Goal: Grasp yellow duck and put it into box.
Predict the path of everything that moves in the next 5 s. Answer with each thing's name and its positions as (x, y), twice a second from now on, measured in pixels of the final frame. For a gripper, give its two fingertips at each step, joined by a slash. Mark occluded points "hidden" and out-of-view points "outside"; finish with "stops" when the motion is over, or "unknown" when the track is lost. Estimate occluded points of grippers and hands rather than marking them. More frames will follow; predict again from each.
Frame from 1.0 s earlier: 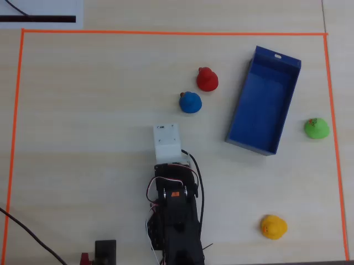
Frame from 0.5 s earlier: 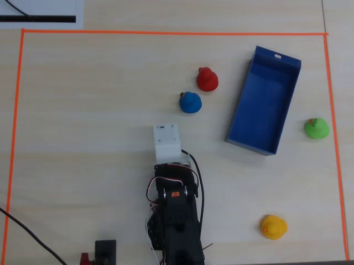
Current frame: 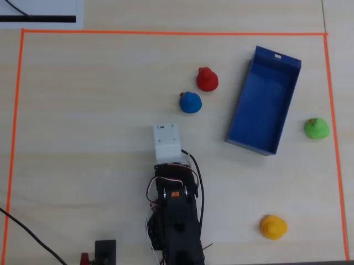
gripper: (171, 165)/(170, 165) (171, 165)/(170, 165) (171, 165)/(170, 165) (171, 165)/(171, 165) (210, 90)/(210, 90) outside (237, 222)/(245, 192) (260, 240)/(269, 209) (267, 248)/(279, 215) (261, 244)/(272, 215) (269, 237)/(271, 229)

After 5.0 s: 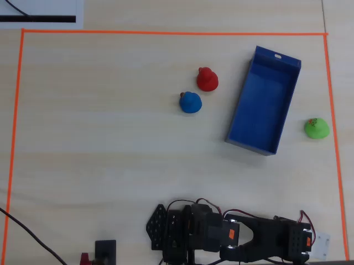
yellow rubber duck: hidden hidden hidden hidden (286, 77) (263, 90) (258, 100) (263, 101) (264, 98) (264, 94) (264, 92)
gripper: (269, 237)/(271, 229) (289, 242)/(291, 238) (302, 159)/(303, 153) (263, 120)/(261, 115) (280, 87)/(275, 79) (294, 76)/(290, 68) (255, 123)/(255, 123) (178, 162)/(178, 162) (174, 165)/(174, 165) stops

